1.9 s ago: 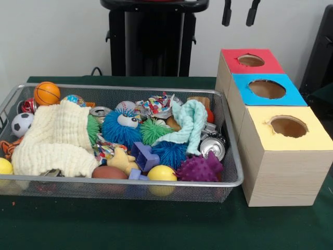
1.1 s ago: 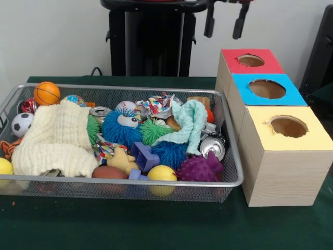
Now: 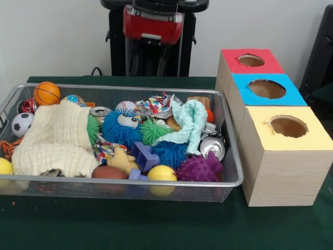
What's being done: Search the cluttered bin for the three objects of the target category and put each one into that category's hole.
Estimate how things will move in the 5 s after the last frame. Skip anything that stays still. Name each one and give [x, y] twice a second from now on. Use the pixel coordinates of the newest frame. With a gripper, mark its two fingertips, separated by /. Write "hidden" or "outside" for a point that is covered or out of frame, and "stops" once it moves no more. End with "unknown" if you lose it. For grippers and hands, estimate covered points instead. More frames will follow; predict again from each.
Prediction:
crumpled polka-dot paper: [156, 107] [156, 107] [156, 107] [155, 107] [154, 106] [154, 104] [155, 102] [158, 103] [167, 99] [182, 70] [215, 49]
gripper: [155, 74]/[134, 71] [153, 106]/[133, 104] [161, 110]/[143, 109] [167, 105]/[150, 104] [156, 100]/[139, 98] [153, 102]/[138, 101] [159, 103]/[144, 102] [160, 100]/[160, 100] [164, 101]/[164, 101] [183, 70]/[183, 70] [205, 44]/[205, 44]

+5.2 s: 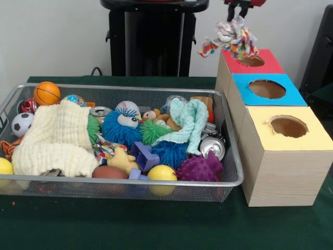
crumpled polka-dot paper: [233, 40] [271, 40] [294, 53] [296, 74] [286, 97] [281, 112] [281, 116] [282, 119] [284, 124] [286, 128] [285, 127]
gripper: [232, 37]/[232, 37] [266, 38]/[266, 38] [289, 50]/[289, 50] [291, 73]/[291, 73] [280, 97]/[280, 97] [275, 112]/[275, 112] [275, 114]/[275, 114] [276, 118]/[276, 118] [286, 142]/[286, 142] [290, 151]/[290, 151] [287, 150]/[287, 150]

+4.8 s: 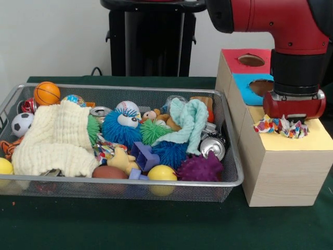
crumpled polka-dot paper: [285, 128] [284, 127] [283, 126] [282, 125] [283, 124] [283, 124] [283, 123] [288, 120] [298, 119] [301, 118] [304, 111]
gripper: [290, 151]/[290, 151] [283, 148]/[283, 148] [280, 146]/[280, 146] [279, 145]/[279, 145] [287, 143]/[274, 142] [288, 141]/[274, 140] [281, 140]/[281, 140] [282, 135]/[282, 135] [300, 129]/[282, 128] [300, 129]/[283, 127] [303, 124]/[285, 122]

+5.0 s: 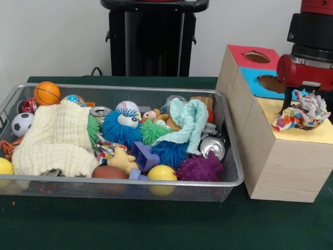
crumpled polka-dot paper: [304, 111] [306, 110] [303, 110] [301, 101] [304, 93] [294, 93] [284, 97] [284, 102] [288, 116] [287, 120] [286, 120]
three-hole sorting box: [279, 123] [280, 122] [276, 126] [273, 128] stops
gripper: [303, 123]/[286, 121] [304, 122]/[287, 120] [301, 121]/[289, 119] [295, 106]/[295, 106] [300, 96]/[300, 96] [288, 99]/[288, 99] [279, 104]/[279, 104] [281, 108]/[281, 108] [290, 111]/[273, 109] [292, 110]/[272, 107] [305, 101]/[285, 98]

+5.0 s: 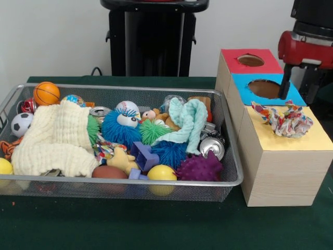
crumpled polka-dot paper: [286, 120] [286, 120] [286, 120] [286, 120] [286, 120] [286, 122] [285, 122] [286, 123] [289, 125] [293, 129] [298, 129]
gripper: [305, 101]/[285, 98] [315, 89]/[313, 89] [316, 91]/[316, 91] [308, 103]/[308, 103] [295, 104]/[295, 104] [286, 114]/[286, 114] [276, 119]/[276, 119] [276, 120]/[276, 120] [280, 125]/[280, 125] [281, 132]/[281, 132] [288, 127]/[288, 127]

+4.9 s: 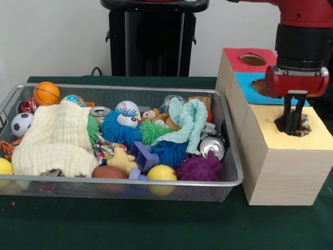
gripper: [287, 129]/[287, 129] [297, 113]/[297, 113] [305, 100]/[305, 100] [287, 96]/[287, 96] [259, 88]/[259, 88] [218, 83]/[218, 83] [190, 83]/[190, 83] [160, 91]/[160, 91] [157, 100]/[138, 92] [129, 106]/[111, 98] [124, 119]/[107, 112]

